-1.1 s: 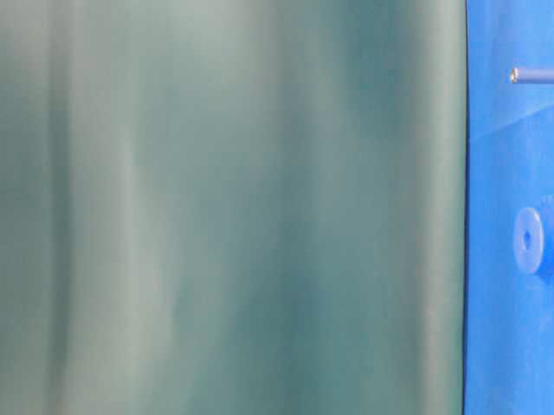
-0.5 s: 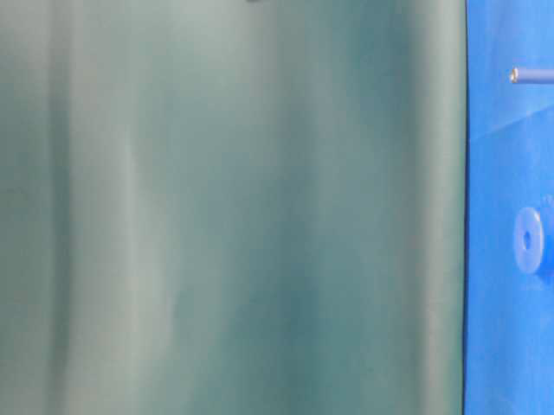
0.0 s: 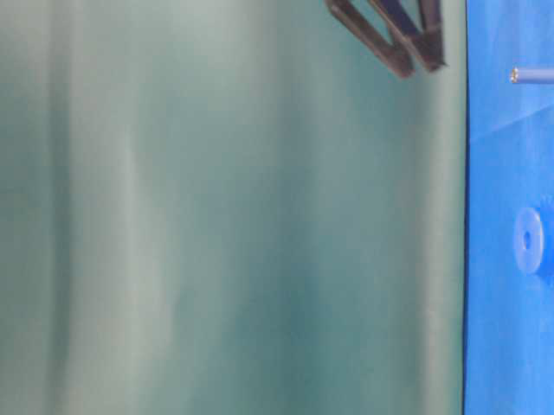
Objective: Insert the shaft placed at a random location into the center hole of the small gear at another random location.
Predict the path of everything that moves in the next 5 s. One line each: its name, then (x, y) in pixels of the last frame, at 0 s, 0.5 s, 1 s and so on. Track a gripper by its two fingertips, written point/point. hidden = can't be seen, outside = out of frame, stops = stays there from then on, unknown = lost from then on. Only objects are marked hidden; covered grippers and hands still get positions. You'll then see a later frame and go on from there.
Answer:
light blue shaft with metal tip: (538, 76) (538, 76) (528, 78) (515, 81) (500, 86) (478, 102) (469, 148) (466, 231) (475, 241) (503, 246) (487, 246)
black robot gripper: (437, 68)/(408, 75) (519, 88)/(484, 84) (519, 92)/(494, 88) (498, 92)/(485, 89) (477, 95)/(475, 93) (456, 111)/(454, 109) (447, 158)/(445, 156) (446, 242)/(443, 239) (454, 252)/(452, 249) (484, 257)/(481, 254) (468, 257)/(466, 253)

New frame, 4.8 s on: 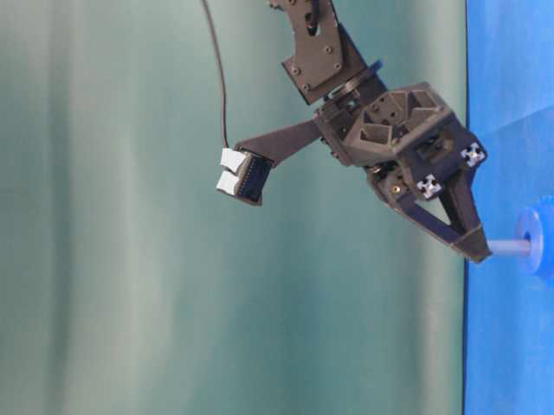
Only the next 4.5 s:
light blue shaft with metal tip: (503, 247) (464, 243) (495, 242) (526, 241) hidden hidden hidden hidden (540, 239) (540, 239)
black robot gripper: (484, 259)/(481, 255) (445, 254)/(442, 251) (476, 253)/(473, 250) (507, 253)/(504, 249) (522, 253)/(519, 249) (525, 250)/(516, 248) (498, 252)/(485, 245) (466, 254)/(449, 243) (440, 247)/(421, 233) (438, 219)/(419, 208)

